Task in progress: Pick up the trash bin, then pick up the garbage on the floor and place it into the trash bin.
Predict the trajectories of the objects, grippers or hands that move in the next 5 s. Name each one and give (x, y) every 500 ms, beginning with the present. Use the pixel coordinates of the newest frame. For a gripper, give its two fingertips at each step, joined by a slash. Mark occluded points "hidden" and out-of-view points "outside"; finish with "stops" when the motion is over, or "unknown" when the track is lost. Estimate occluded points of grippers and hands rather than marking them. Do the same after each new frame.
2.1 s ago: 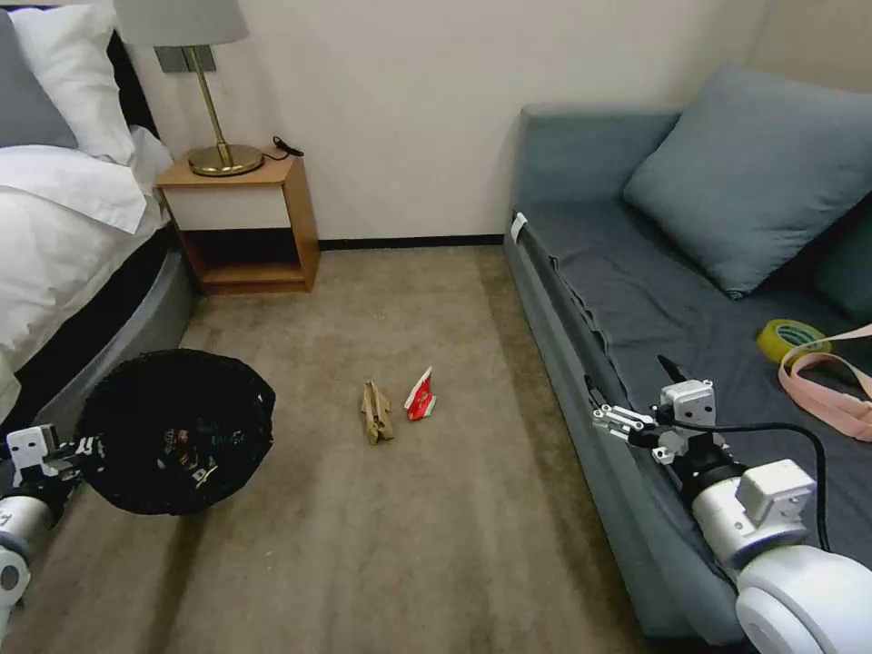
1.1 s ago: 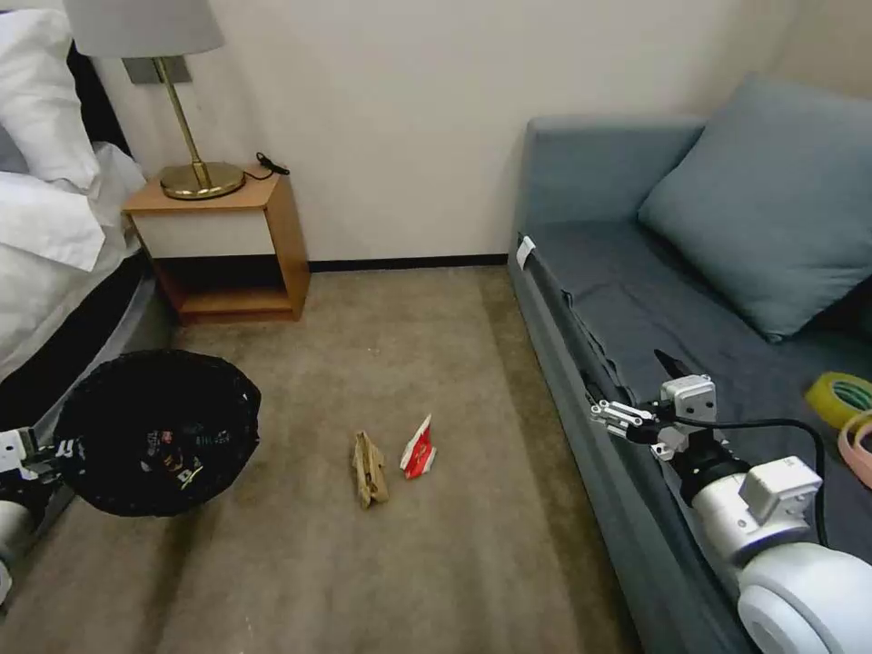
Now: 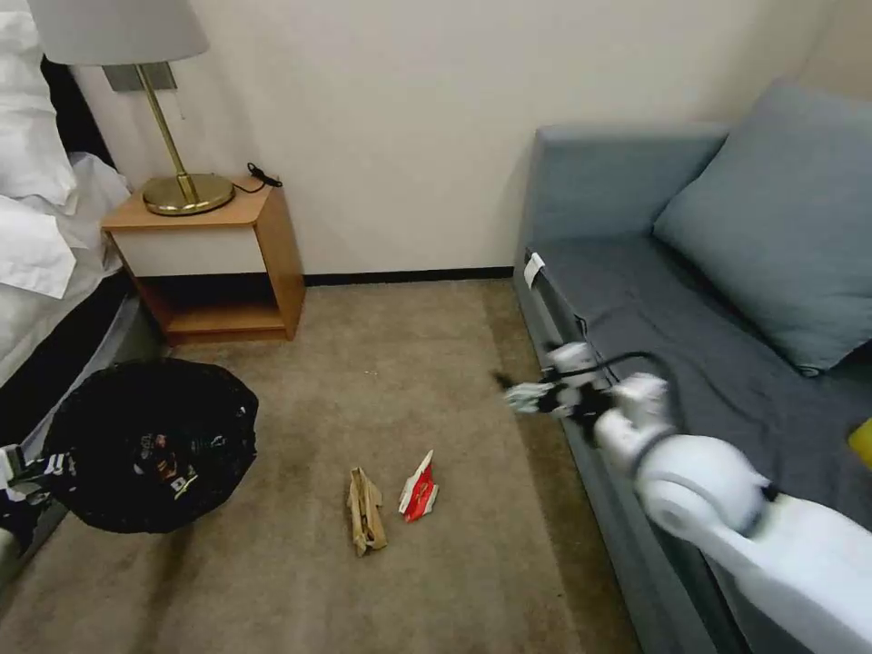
trash bin with black liner: (150, 446) (136, 450) (123, 454) (117, 457) (118, 462) (122, 465) (127, 466) (134, 466) (145, 465) (156, 465) (167, 465)
red and white wrapper: (418, 489) (418, 489) (418, 489) (418, 489) (418, 490) (420, 485) (414, 432) (345, 330) (249, 383) (153, 436) (127, 457)
robot's left gripper: (74, 439)/(75, 438) (43, 438)/(44, 438) (28, 453)/(30, 452) (42, 458)/(44, 457) (45, 463)/(46, 463) (44, 464)/(45, 464) (49, 465)/(50, 465) (61, 464)/(62, 464) (71, 465)/(73, 465) (75, 462)/(76, 462) (94, 459)/(95, 459)
robot's right gripper: (539, 349)/(487, 377) (444, 410)/(396, 425) (417, 459)/(369, 463) (427, 475)/(381, 477) (427, 488)/(392, 491) (426, 494)/(415, 495) (435, 452)/(434, 452) (334, 314)/(334, 314) (172, 350)/(172, 350) (138, 456)/(138, 457) (145, 464)/(145, 464)

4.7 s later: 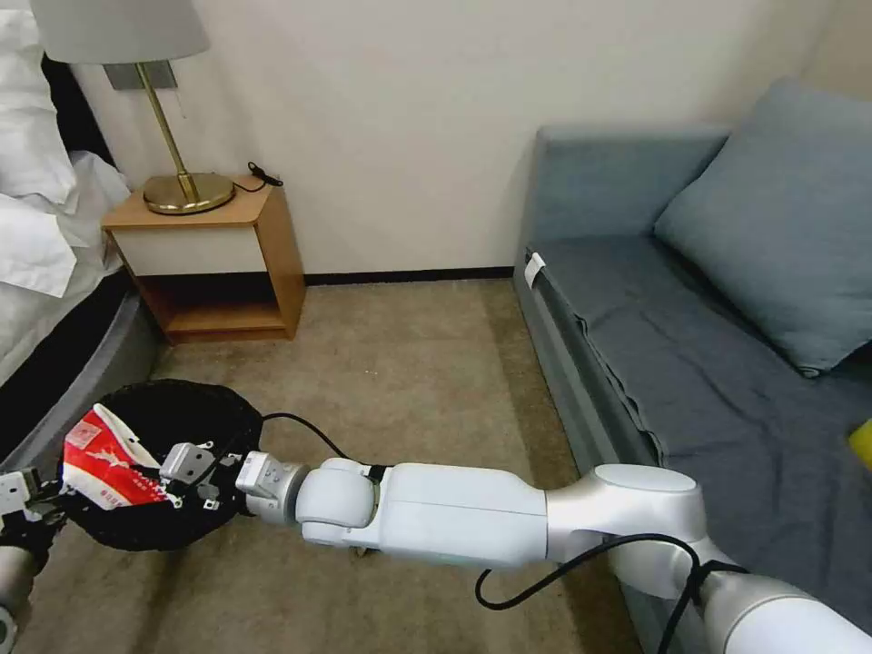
trash bin with black liner: (161, 465) (172, 465) (160, 465) (123, 466) (112, 471) (112, 478) (114, 482) (119, 483) (125, 483) (152, 475) (180, 470)
red and white wrapper: (114, 458) (135, 456) (179, 466) (158, 466) (150, 471) (149, 477) (150, 480) (154, 483) (159, 482) (182, 474) (205, 471)
crumpled brown paper bag: (365, 511) (365, 511) (365, 511) (365, 511) (365, 511) (365, 511) (367, 511) (369, 511) (357, 505) (380, 447) (400, 351)
robot's left gripper: (86, 460)/(87, 459) (98, 460)/(100, 459) (94, 459)/(95, 458) (41, 465)/(43, 465) (36, 472)/(37, 472) (32, 480)/(34, 480) (32, 482)/(34, 482) (42, 482)/(44, 482) (46, 485)/(47, 485) (70, 476)/(72, 475) (108, 464)/(109, 464)
robot's right gripper: (139, 468)/(139, 468) (157, 453)/(150, 465) (217, 394)/(186, 436) (314, 368)/(276, 411) (362, 505)/(318, 538) (374, 508)/(330, 531) (404, 504)/(363, 525) (394, 512)/(364, 528) (372, 516)/(365, 520) (381, 473)/(381, 473) (410, 378)/(410, 378)

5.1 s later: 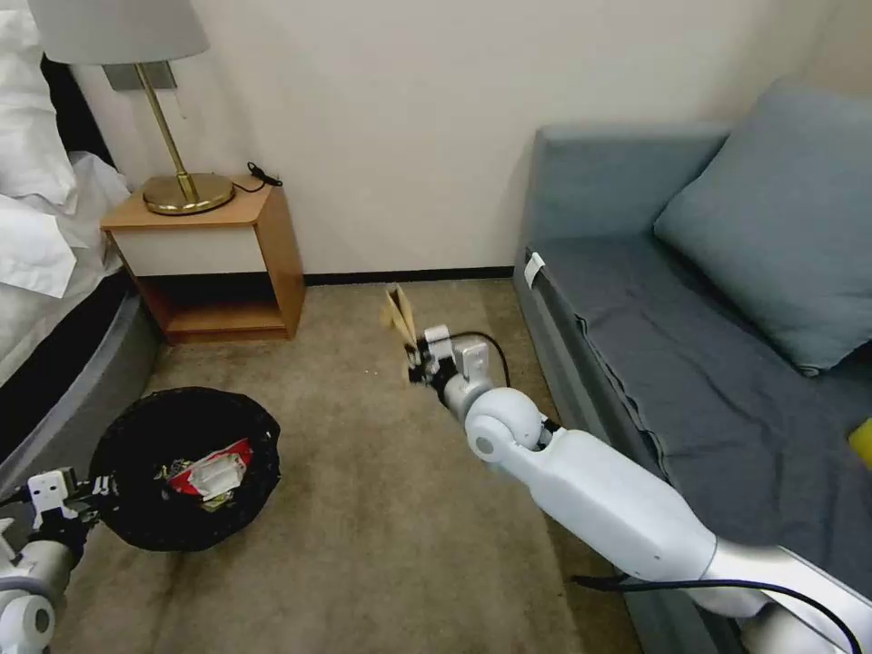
trash bin with black liner: (185, 469) (197, 468) (206, 467) (208, 466) (208, 465) (208, 466) (211, 476) (214, 485) (215, 491) (217, 481) (219, 474)
red and white wrapper: (210, 470) (220, 469) (230, 468) (234, 463) (233, 465) (233, 468) (237, 478) (242, 488) (245, 494) (241, 487) (238, 482)
crumpled brown paper bag: (403, 331) (235, 344) (101, 369) (99, 446) (155, 461) (200, 477) (203, 490) (206, 504) (208, 512) (207, 501) (206, 493)
robot's left gripper: (113, 463)/(114, 463) (136, 459)/(138, 458) (142, 459)/(143, 459) (140, 459)/(141, 459) (137, 460)/(138, 460) (139, 461)/(140, 460) (150, 471)/(151, 470) (156, 483)/(157, 483) (159, 519)/(159, 518) (140, 507)/(157, 493) (112, 513)/(158, 475)
robot's right gripper: (412, 357)/(412, 357) (247, 301)/(246, 301) (125, 401)/(125, 401) (137, 463)/(137, 464) (195, 444)/(181, 463) (258, 394)/(220, 439) (392, 295)/(337, 322) (567, 289)/(502, 305) (639, 319)/(565, 329) (707, 336)/(622, 341) (739, 336)/(648, 339)

